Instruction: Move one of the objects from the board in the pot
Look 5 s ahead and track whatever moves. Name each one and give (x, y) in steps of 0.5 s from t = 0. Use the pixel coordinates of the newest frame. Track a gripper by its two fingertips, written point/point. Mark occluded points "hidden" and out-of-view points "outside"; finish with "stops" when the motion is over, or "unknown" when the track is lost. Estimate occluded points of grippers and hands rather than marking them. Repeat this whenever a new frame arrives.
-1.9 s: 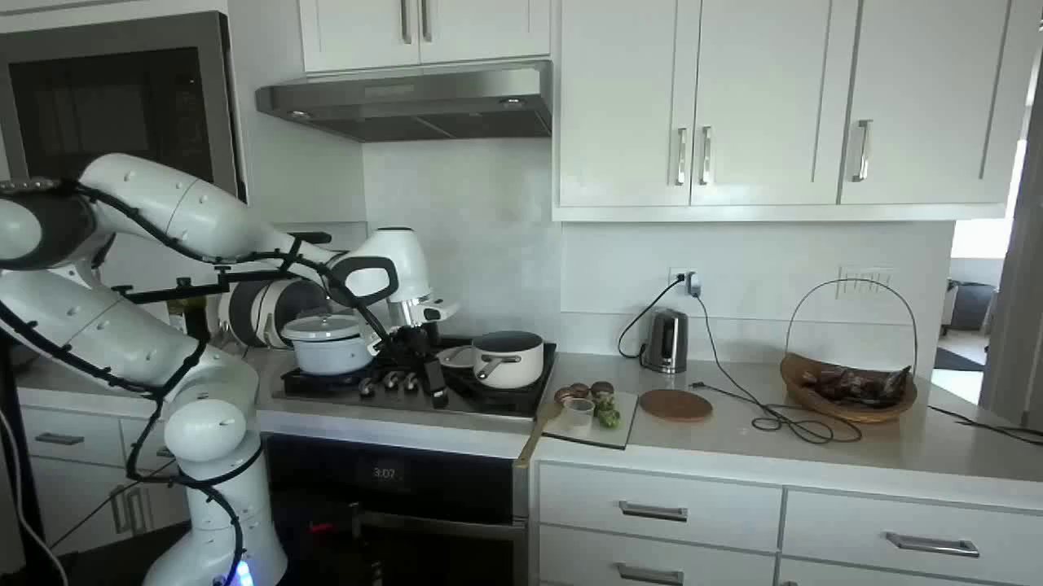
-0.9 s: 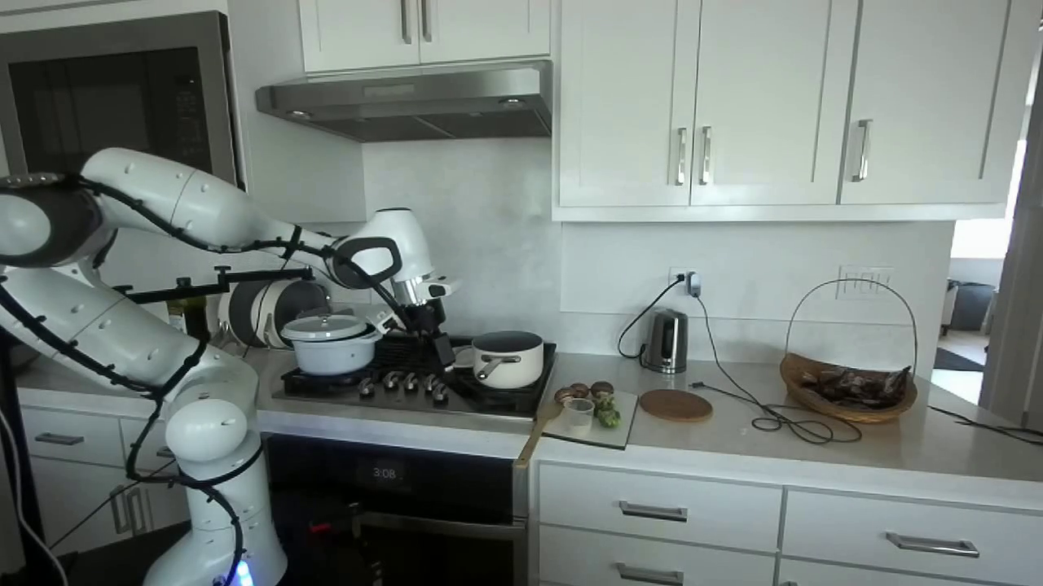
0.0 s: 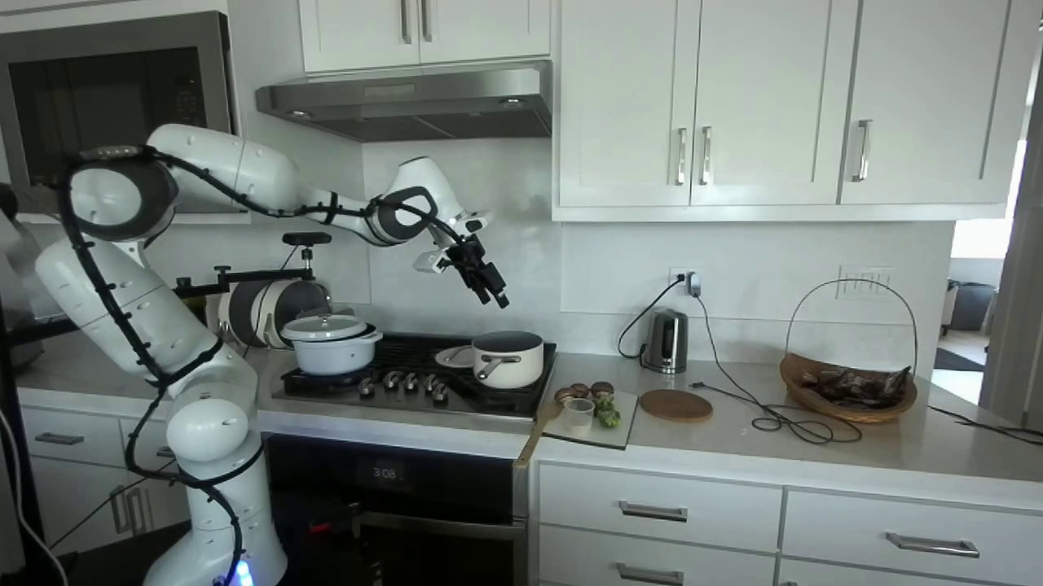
gripper: (506, 305)/(488, 302) (543, 313)/(525, 310) (570, 335)/(553, 330) (573, 358)/(557, 349) (570, 369)/(555, 358) (567, 378)/(553, 366) (565, 378)/(554, 365) (567, 385)/(559, 372) (565, 390)/(558, 378) (565, 397)/(557, 385) (565, 398)/(559, 388)

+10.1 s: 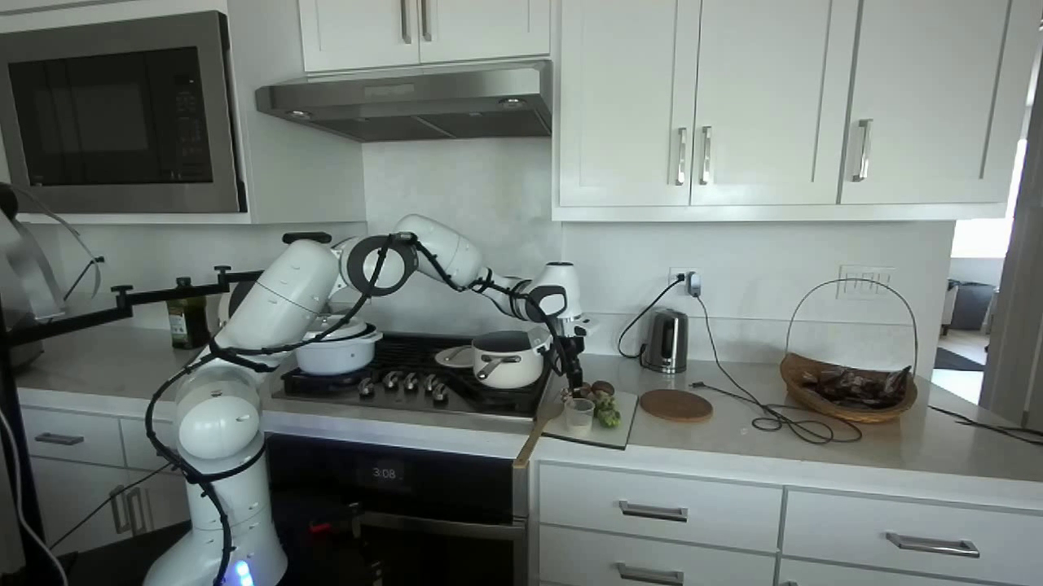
brown mushroom: (572, 394) (573, 392) (575, 379) (574, 355) (566, 332) (552, 318) (528, 323) (505, 329) (497, 327) hidden hidden
gripper: (577, 398)/(574, 391) (578, 395)/(575, 390) (580, 381)/(576, 376) (580, 353)/(577, 348) (575, 325)/(572, 321) (557, 313)/(553, 309) (530, 322)/(526, 318) (508, 328)/(503, 324) (503, 326)/(496, 322) (508, 324)/(493, 315) (520, 322)/(505, 313)

